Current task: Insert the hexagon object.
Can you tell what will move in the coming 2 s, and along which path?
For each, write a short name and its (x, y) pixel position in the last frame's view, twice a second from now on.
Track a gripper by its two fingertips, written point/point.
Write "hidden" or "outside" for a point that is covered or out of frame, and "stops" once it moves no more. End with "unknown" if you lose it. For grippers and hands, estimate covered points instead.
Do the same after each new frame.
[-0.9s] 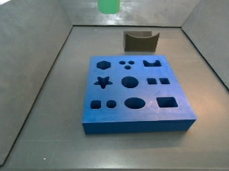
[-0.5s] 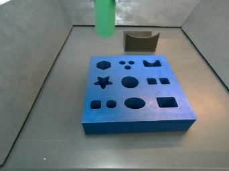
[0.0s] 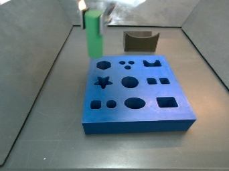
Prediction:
green hexagonal peg: (94, 34) (92, 47) (102, 47) (103, 54) (104, 61)
robot gripper: (84, 29)/(101, 35) (83, 42)/(98, 48) (93, 43)/(108, 48) (94, 50)/(109, 56) (96, 57)/(110, 63)

